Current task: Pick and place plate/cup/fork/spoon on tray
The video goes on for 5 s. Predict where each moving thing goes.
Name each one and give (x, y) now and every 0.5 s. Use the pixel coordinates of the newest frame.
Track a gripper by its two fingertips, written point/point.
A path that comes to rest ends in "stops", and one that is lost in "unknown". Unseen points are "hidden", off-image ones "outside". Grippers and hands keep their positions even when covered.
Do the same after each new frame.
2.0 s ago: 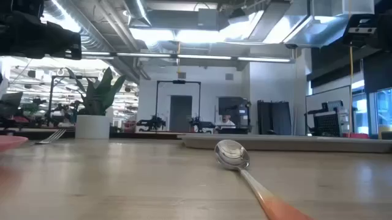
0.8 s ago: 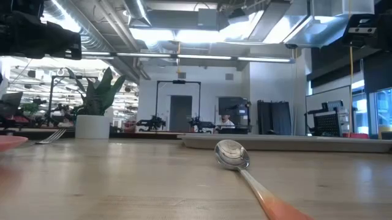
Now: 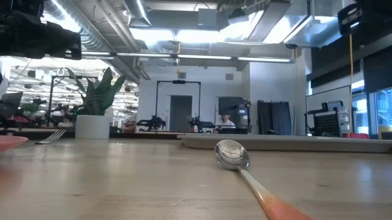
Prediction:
robot's right gripper: outside (340, 4)/(339, 5) (351, 23)/(351, 23) outside outside outside outside outside outside outside outside

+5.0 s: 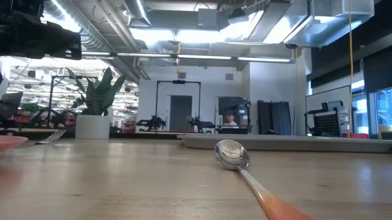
amber textured cup: hidden hidden hidden hidden hidden hidden (352, 49) (328, 58) (292, 70) (288, 89) (292, 109)
robot's right gripper: outside outside outside outside outside outside (372, 25)/(371, 25) (319, 43)/(319, 43) (295, 59)/(295, 60) (297, 79)/(297, 79) (300, 96)/(301, 96)

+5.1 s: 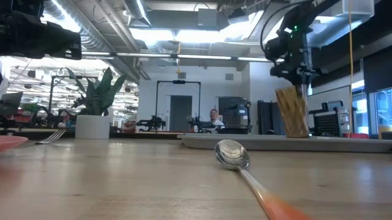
robot's left gripper: (75, 35)/(70, 33) (75, 35)/(70, 33) (75, 35)/(70, 33) (75, 35)/(70, 33) (75, 35)/(70, 33) (75, 35)/(70, 33) (75, 35)/(70, 33) (77, 24)/(72, 22) (71, 31)/(67, 27) (30, 77)/(30, 73) (33, 74)/(33, 70)
robot's right gripper: (302, 100)/(303, 100) (301, 103)/(302, 103) (301, 103)/(304, 103) (302, 90)/(305, 90) (286, 65)/(288, 66) (283, 15)/(280, 19) outside outside outside outside outside

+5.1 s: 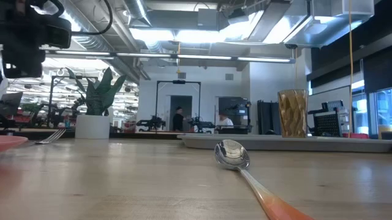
pink plate: (6, 143) (6, 143) (6, 143) (6, 143) (6, 143) (6, 143) (6, 143) (6, 143) (7, 129) (11, 113) (16, 127)
robot's left gripper: (41, 77)/(41, 73) (26, 85)/(28, 81) (4, 71)/(6, 67) (12, 68)/(8, 63) outside outside outside outside outside outside (5, 150)/(5, 150)

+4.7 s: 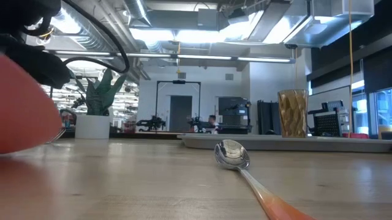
pink plate: (12, 107) (20, 144) (21, 151) (23, 138) (23, 133) (21, 147) (26, 90) (28, 130) (29, 153) stops
robot's left gripper: outside (37, 134)/(37, 134) (43, 127)/(42, 127) (38, 140)/(34, 140) (38, 141)/(33, 141) (32, 145)/(27, 144) (18, 157)/(17, 157) (43, 137)/(43, 137) (30, 117)/(29, 116) outside outside

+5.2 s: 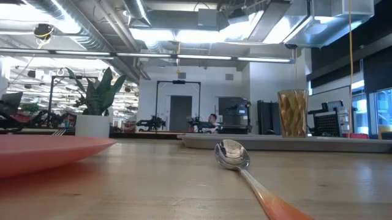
pink plate: (29, 153) (29, 153) (29, 153) (30, 152) (31, 150) (50, 153) (80, 158) stops
robot's right gripper: outside outside outside outside outside outside outside outside outside (273, 3)/(260, 2) (229, 102)/(216, 93)

